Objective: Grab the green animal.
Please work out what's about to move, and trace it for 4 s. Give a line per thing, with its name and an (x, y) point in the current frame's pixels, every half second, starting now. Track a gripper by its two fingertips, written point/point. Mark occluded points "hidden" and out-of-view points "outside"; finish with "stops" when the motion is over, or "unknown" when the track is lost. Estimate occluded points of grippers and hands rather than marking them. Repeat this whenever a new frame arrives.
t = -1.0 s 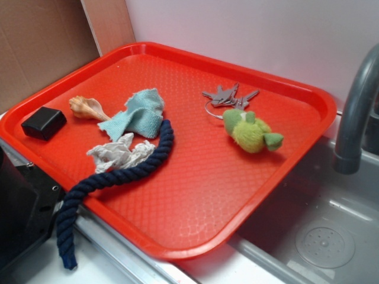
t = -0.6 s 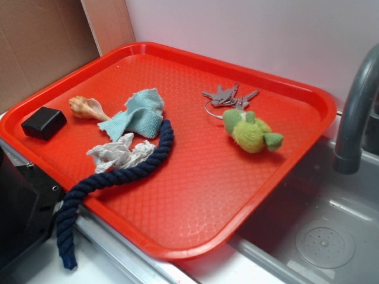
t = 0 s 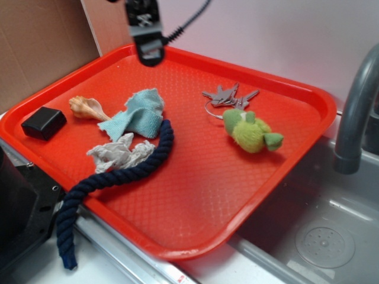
green plush animal: (251, 131) (251, 131) (251, 131) (251, 131) (252, 129) (247, 120) (216, 84) (150, 45) (90, 25)
robot's right gripper: (152, 26)/(159, 57) (214, 37)/(196, 70) (215, 35)/(197, 69) (248, 72)/(223, 106) (271, 111)/(242, 143) (290, 133)/(261, 163) (264, 104)/(250, 125) (170, 44)/(171, 60) (105, 22)/(122, 34)

